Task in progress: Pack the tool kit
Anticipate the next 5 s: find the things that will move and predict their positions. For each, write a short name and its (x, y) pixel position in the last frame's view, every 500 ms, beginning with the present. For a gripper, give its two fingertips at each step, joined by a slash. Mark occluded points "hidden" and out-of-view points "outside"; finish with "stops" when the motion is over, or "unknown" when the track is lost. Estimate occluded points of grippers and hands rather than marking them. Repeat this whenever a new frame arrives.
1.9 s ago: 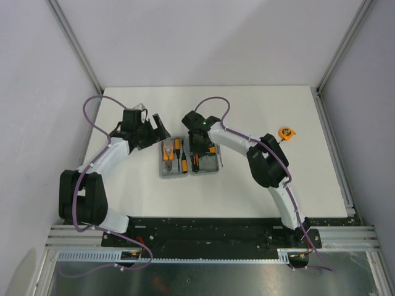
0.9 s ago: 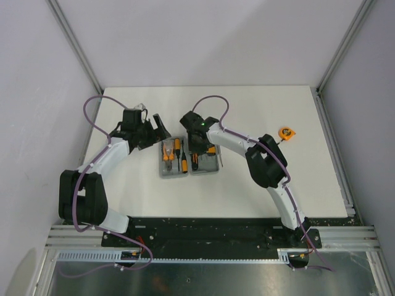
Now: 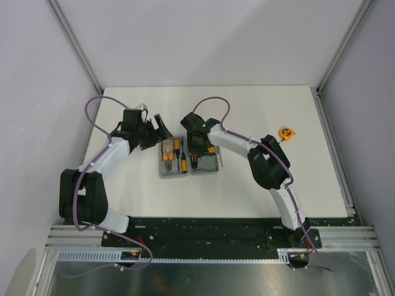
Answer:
robot's left gripper: (156, 143)/(171, 135) (164, 141)/(179, 134) (183, 136)/(194, 132) (191, 141)/(197, 139) (194, 151)/(197, 150) (194, 151)/(197, 150) (188, 145)/(195, 142) (186, 138)/(194, 135) (184, 138)/(192, 136) (172, 137)/(181, 134) (171, 137)/(179, 134)
robot's right gripper: (191, 156)/(197, 156) (194, 159)/(198, 159) (193, 161)/(202, 161) (197, 164)/(200, 164) (196, 164)/(198, 164) (195, 164)/(198, 164) (192, 158)/(204, 157) (192, 170)/(204, 166) (195, 173)/(206, 168) (195, 172)/(203, 169) (194, 170)/(199, 168)

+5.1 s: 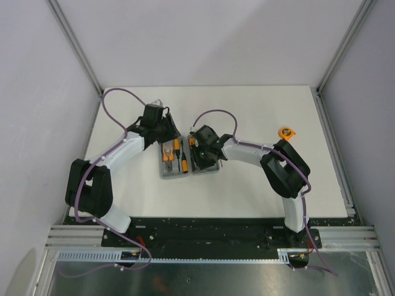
robot's left gripper: (171, 137)/(179, 134) (177, 138)/(183, 135) (188, 136)/(191, 134) (190, 140)/(192, 139) (190, 141)/(191, 140) (190, 141)/(190, 141) (190, 141)/(190, 141) (190, 141)/(190, 141) (191, 140)/(191, 140) (189, 140)/(189, 140) (177, 134)/(184, 130)
robot's right gripper: (194, 170)/(200, 168) (193, 165)/(201, 163) (194, 163)/(197, 162) (195, 165)/(196, 165) (195, 164)/(197, 164) (193, 165)/(195, 164) (192, 164)/(193, 164) (190, 163)/(194, 162) (190, 164)/(192, 164) (188, 162)/(194, 161) (198, 148)/(207, 148)

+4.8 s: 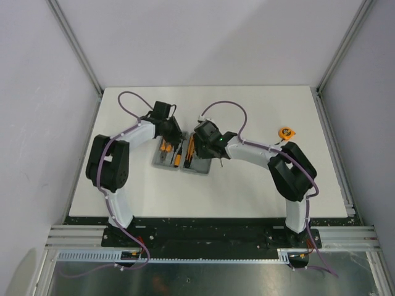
grey open tool case: (183, 152) (183, 152) (183, 152) (186, 152) (188, 151) (191, 151) (194, 151) (198, 151) (201, 152) (200, 154) (194, 160)
orange and black utility knife: (189, 152) (190, 151) (190, 151) (192, 151) (195, 150) (196, 149) (199, 148) (202, 147) (205, 147) (204, 153) (198, 162)
thin tester screwdriver: (220, 155) (220, 155) (220, 155) (220, 155) (221, 155) (221, 155) (223, 154) (227, 152) (230, 150) (232, 149) (234, 149)
robot's left gripper: (181, 141)/(185, 138) (178, 141)/(184, 139) (184, 153)/(188, 152) (190, 158)/(192, 157) (191, 158)/(192, 157) (195, 159)/(195, 159) (199, 158)/(199, 158) (202, 157)/(202, 157) (207, 155)/(207, 155) (200, 162)/(200, 162) (193, 166)/(193, 166)
robot's right gripper: (195, 156)/(205, 155) (198, 147)/(203, 146) (189, 140)/(192, 140) (193, 139)/(194, 139) (193, 140)/(194, 140) (194, 140)/(195, 140) (194, 140)/(195, 140) (195, 139)/(196, 139) (197, 138)/(198, 138) (201, 145)/(203, 145) (207, 147)/(209, 147)

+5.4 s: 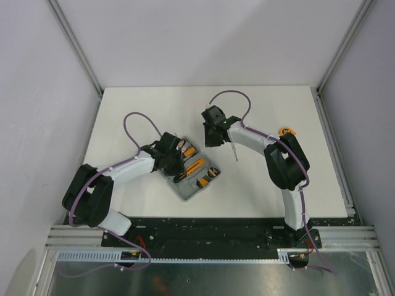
robot's left gripper: (180, 173)/(185, 172) (169, 177)/(182, 174) (171, 184)/(173, 183) (173, 184)/(174, 183) (172, 183)/(176, 182) (162, 181)/(173, 178) (156, 185)/(173, 178) (160, 184)/(173, 177) (162, 182)/(171, 178) stops
robot's right gripper: (206, 145)/(209, 145) (198, 154)/(202, 154) (194, 165)/(196, 164) (194, 168)/(196, 168) (195, 169)/(197, 169) (195, 169)/(197, 168) (194, 166)/(199, 164) (194, 164)/(198, 163) (192, 161)/(197, 160) stops

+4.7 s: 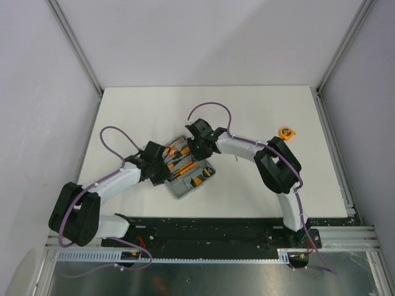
grey open tool case: (182, 166) (184, 163) (188, 159) (190, 156) (191, 155) (191, 156) (189, 157) stops
orange and black utility knife: (184, 170) (186, 166) (189, 162) (192, 160) (194, 158) (194, 159) (193, 160) (192, 160) (190, 161) stops
robot's left gripper: (164, 181)/(171, 177) (167, 181)/(173, 177) (175, 179)/(180, 174) (181, 177)/(186, 172) (182, 176)/(187, 171) (183, 177)/(187, 172) (183, 179)/(186, 174) (183, 180)/(185, 175) (183, 179)/(186, 174) (171, 180)/(177, 173) (170, 179)/(177, 172)
robot's right gripper: (193, 161)/(198, 160) (193, 159)/(197, 157) (194, 155)/(199, 153) (197, 152)/(202, 150) (198, 151)/(203, 149) (198, 151)/(203, 149) (196, 152)/(201, 151) (196, 153)/(200, 151) (194, 153)/(203, 149) (191, 154)/(197, 152) (193, 157)/(197, 155)

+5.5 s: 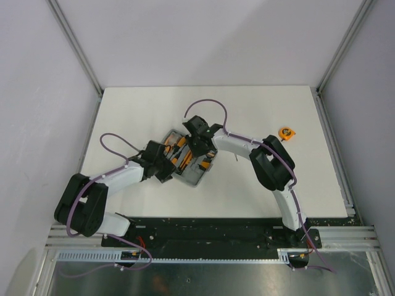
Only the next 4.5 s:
robot's left gripper: (172, 177)/(178, 171) (172, 177)/(178, 171) (173, 175)/(178, 171) (174, 175)/(177, 172) (181, 172)/(186, 169) (177, 178)/(188, 172) (175, 176)/(188, 168) (179, 175)/(189, 168) (181, 173)/(186, 168) (182, 172)/(187, 168)
robot's right gripper: (193, 157)/(196, 156) (188, 152)/(192, 151) (187, 157)/(188, 156) (185, 158)/(186, 158) (188, 156)/(190, 155) (189, 151)/(192, 150) (193, 154)/(194, 153) stops

